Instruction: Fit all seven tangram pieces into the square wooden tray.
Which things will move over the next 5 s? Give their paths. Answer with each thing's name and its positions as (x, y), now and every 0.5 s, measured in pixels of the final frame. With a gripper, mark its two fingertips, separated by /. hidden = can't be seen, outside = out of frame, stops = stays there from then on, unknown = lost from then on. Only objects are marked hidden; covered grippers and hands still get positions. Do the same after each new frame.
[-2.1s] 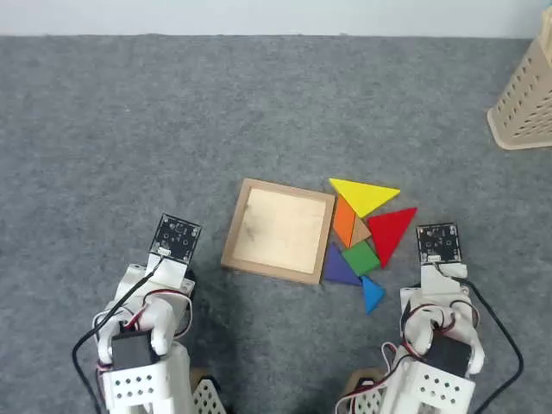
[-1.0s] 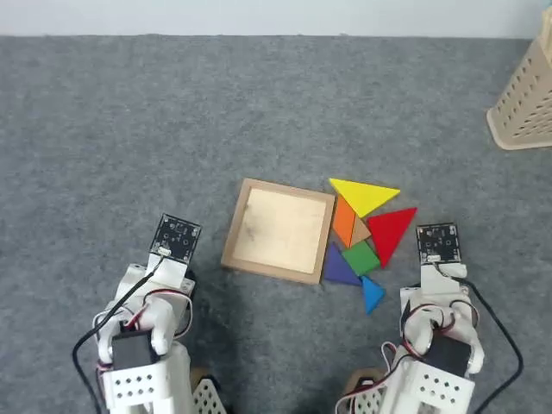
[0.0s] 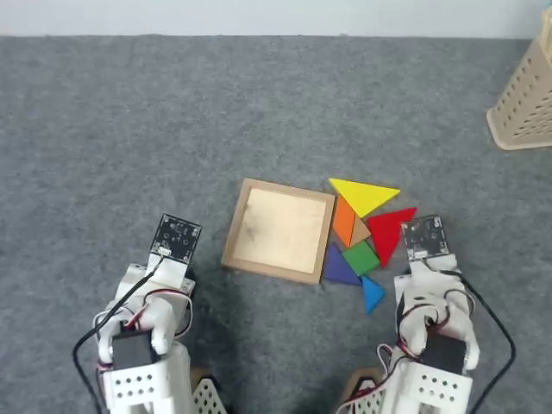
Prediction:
yellow large triangle: (363, 196) (363, 196) (363, 196) hidden (386, 196) (392, 197) (394, 200) (399, 204) (402, 206) (402, 206) hidden
red large triangle: (389, 232) (389, 232) (389, 232) hidden (390, 234) (392, 239) (395, 243) stops
right gripper: (412, 283)/(421, 281) (411, 270)/(420, 267) (378, 205)/(386, 198) (360, 210)/(373, 193) (376, 210)/(393, 190) (381, 213)/(399, 191) (381, 214)/(399, 191) (387, 206)/(404, 188) (393, 206)/(410, 188) (393, 215)/(411, 194) (381, 217)/(404, 192)

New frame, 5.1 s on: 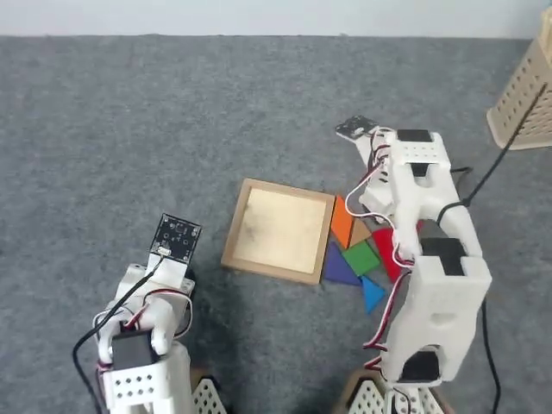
red large triangle: (396, 245) (396, 245) (398, 247) (398, 248) (400, 244) (403, 253) stops
right gripper: (379, 217)/(403, 191) (380, 218)/(404, 194) (383, 216)/(408, 196) (392, 221)/(413, 200) (388, 223)/(412, 200) (382, 220)/(409, 197) (377, 218)/(406, 196) (381, 223)/(407, 199) (384, 226)/(408, 201) (383, 221)/(408, 198) (374, 216)/(400, 195)

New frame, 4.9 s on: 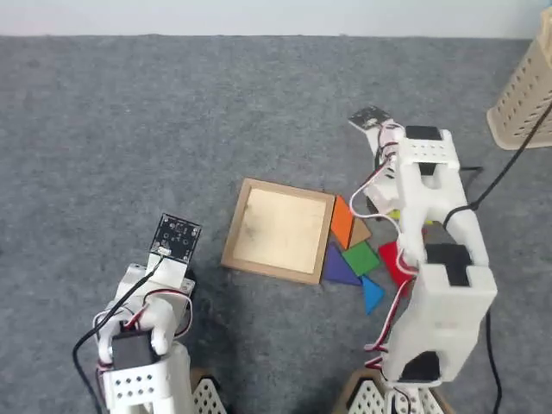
yellow large triangle: (404, 207) hidden hidden hidden (289, 210) (288, 209) (287, 206) (287, 206) (287, 208) (286, 214) (291, 216)
square wooden tray: (279, 231) (279, 231) (279, 231) (279, 231) (279, 231) (279, 231) (279, 231) (279, 231) (280, 233) (286, 241) (291, 241)
purple medium triangle: (339, 268) (339, 268) (339, 268) (339, 268) (339, 268) (339, 268) (339, 268) (339, 268) (340, 271) (351, 275) (356, 279)
right gripper: (382, 215)/(409, 194) (343, 221)/(367, 198) (304, 228)/(325, 203) (287, 232)/(308, 207) (304, 231)/(327, 212) (314, 229)/(339, 215) (322, 227)/(349, 216) (317, 248)/(342, 236) (314, 249)/(340, 236) (329, 243)/(353, 228) (350, 236)/(376, 226)

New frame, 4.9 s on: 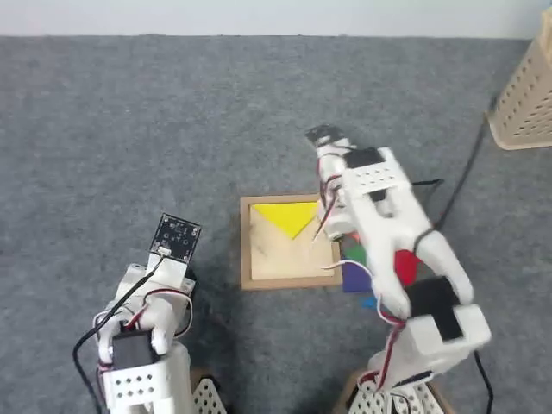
red large triangle: (405, 254) (405, 254) (405, 254) (405, 249) (406, 246) (403, 239) (403, 236) (405, 234) (406, 233) stops
right gripper: (339, 234)/(364, 220) (383, 243)/(414, 243) (379, 247)/(411, 248) (380, 236)/(417, 241) (376, 240)/(418, 245) (378, 228)/(420, 234) (379, 222)/(422, 229) (380, 217)/(423, 226) (381, 214)/(424, 224) (386, 216)/(428, 226) (394, 220)/(436, 232)

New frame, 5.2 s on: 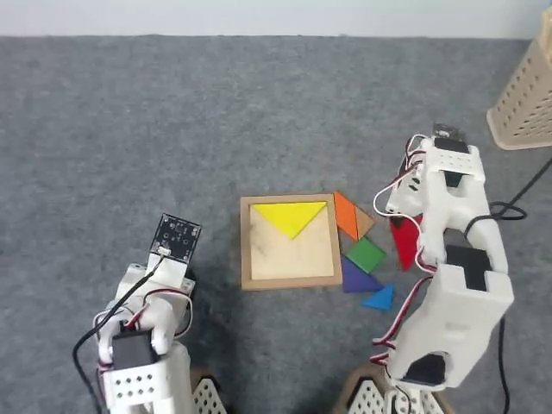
red large triangle: (411, 232) (410, 237) (410, 241) (410, 238) (408, 226) (396, 225) (384, 224) (404, 224) (408, 230) stops
right gripper: (397, 222)/(439, 234) (392, 227)/(436, 237) (387, 227)/(431, 235) (386, 228)/(430, 235) (386, 216)/(428, 225) (375, 225)/(417, 228) (364, 234)/(406, 231) (377, 230)/(419, 229) (387, 227)/(429, 229) (386, 223)/(429, 229) (385, 222)/(429, 231)

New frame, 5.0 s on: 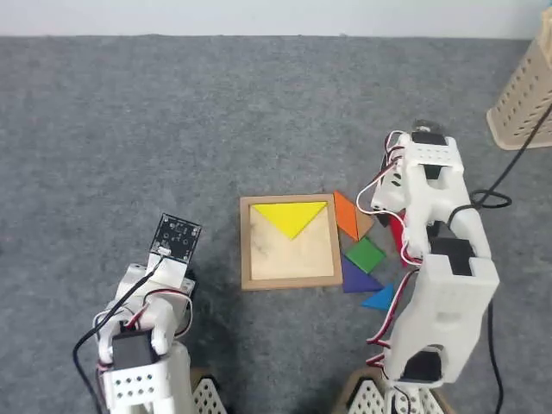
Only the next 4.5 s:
red large triangle: (409, 229) (409, 229) (407, 227) (404, 222) (402, 216) (402, 216) (402, 215) (402, 215) (407, 218) (407, 223)
right gripper: (385, 222)/(429, 231) (385, 220)/(429, 231) (385, 221)/(427, 230) (382, 214)/(423, 222) (377, 202)/(419, 213) (373, 200)/(415, 216) (377, 198)/(419, 216) (379, 198)/(420, 216) (383, 207)/(428, 220) (333, 219)/(376, 214)

